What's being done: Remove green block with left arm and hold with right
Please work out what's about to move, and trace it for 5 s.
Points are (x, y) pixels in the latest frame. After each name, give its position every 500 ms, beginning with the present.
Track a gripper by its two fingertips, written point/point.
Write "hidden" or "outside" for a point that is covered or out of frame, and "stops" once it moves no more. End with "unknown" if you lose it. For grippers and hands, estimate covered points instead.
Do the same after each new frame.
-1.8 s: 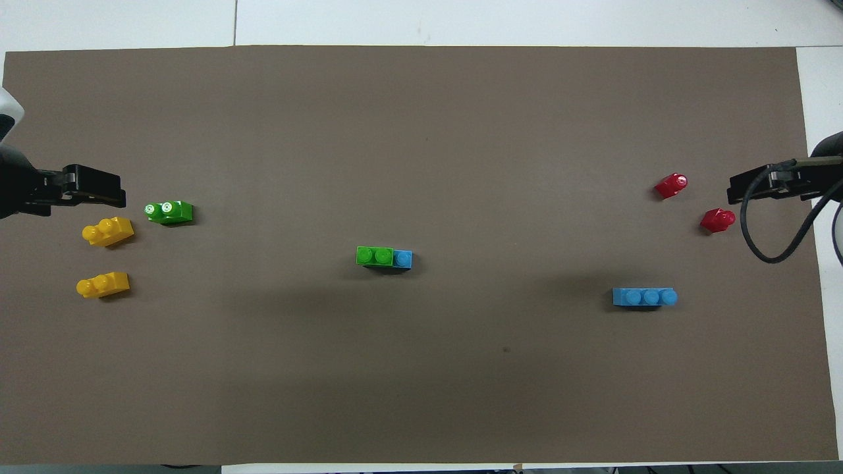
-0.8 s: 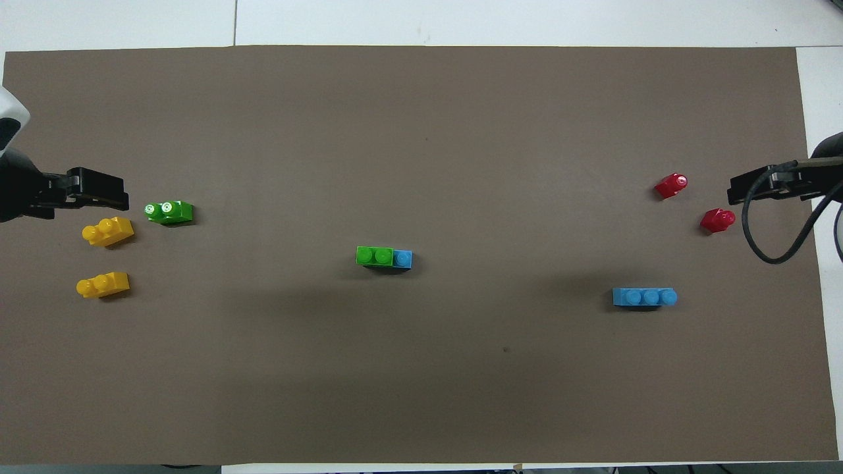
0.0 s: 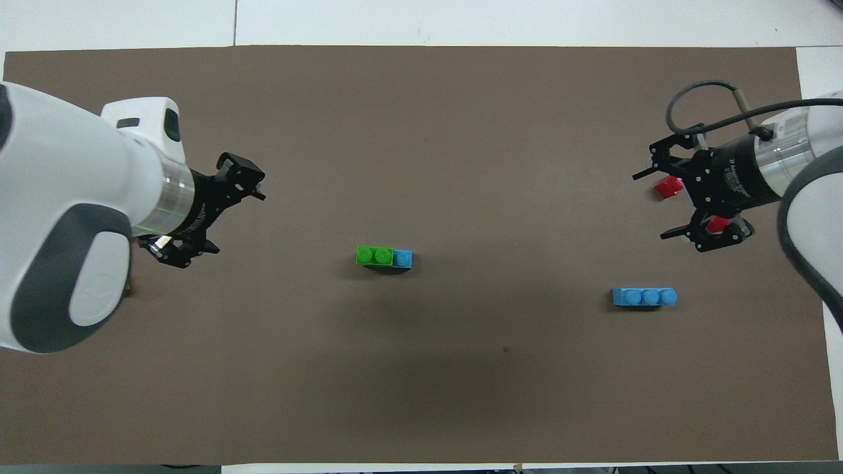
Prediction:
robot's left gripper: (253, 194)/(209, 242) (326, 215)/(314, 270) (354, 224)/(355, 277) (347, 217)/(353, 269) (356, 226)/(360, 275) (361, 228)/(366, 275) (365, 230)/(370, 277) (366, 229)/(371, 277) (366, 229)/(371, 276) (367, 235)/(371, 271) (368, 243)/(370, 266)
robot's right gripper: (667, 231)/(640, 178) (581, 246)/(564, 195) (527, 254)/(519, 204) (482, 257)/(477, 209) (437, 265)/(436, 219) (418, 276)/(417, 232) (412, 278)/(411, 235) (408, 281)/(407, 237) (405, 281)/(405, 238) (406, 280)/(406, 237) (400, 268)/(400, 250)

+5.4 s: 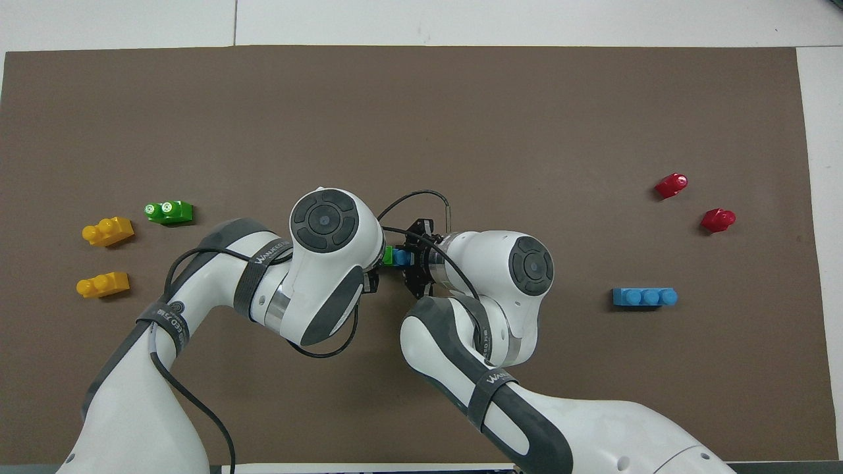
green two-stud block: (375, 254) (375, 248) (350, 246) (281, 257) (204, 266) (152, 274) (163, 278) (170, 281) stops
long blue block: (386, 258) (386, 255) (388, 244) (446, 209) (564, 194) (619, 218) (618, 231) stops
robot's left gripper: (369, 246)/(371, 264) (372, 239)/(373, 258) (353, 234)/(350, 253) (276, 243)/(265, 262) (204, 255)/(187, 267) (157, 260)/(138, 266) (171, 269)/(153, 272) (188, 275)/(156, 280) (180, 258)/(131, 265) (125, 225)/(64, 233) (112, 214)/(41, 216)
robot's right gripper: (400, 265)/(400, 248) (403, 260)/(403, 243) (402, 258)/(402, 241) (454, 211)/(451, 192) (595, 195)/(591, 176) (636, 227)/(632, 209) (632, 236)/(628, 219) (631, 239)/(628, 222) (643, 246)/(635, 204) (677, 233)/(670, 176) (721, 220)/(690, 161)

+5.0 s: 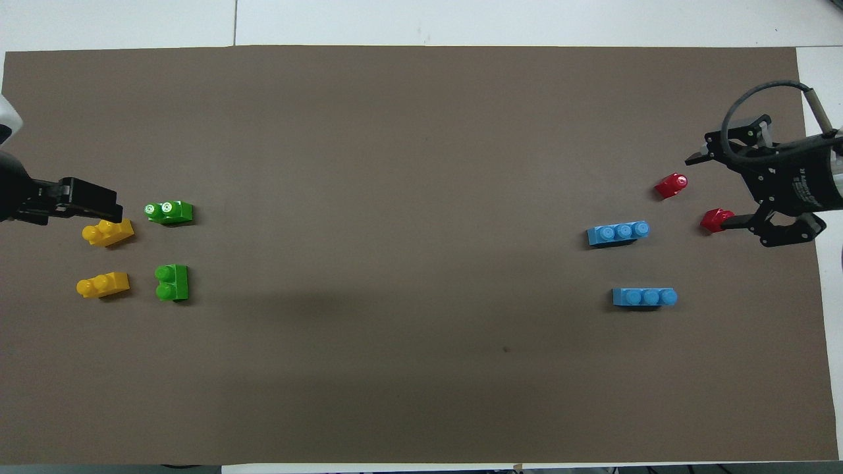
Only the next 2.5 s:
robot's left gripper: (113, 213)/(43, 216) (136, 207)/(65, 205) (107, 203)/(34, 205) (107, 208)/(33, 209) (84, 202)/(7, 204) (90, 199)/(14, 202)
robot's right gripper: (722, 220)/(690, 162) (787, 221)/(723, 197) (798, 213)/(728, 205) (799, 214)/(728, 206) (816, 219)/(743, 219) (812, 223)/(740, 223)

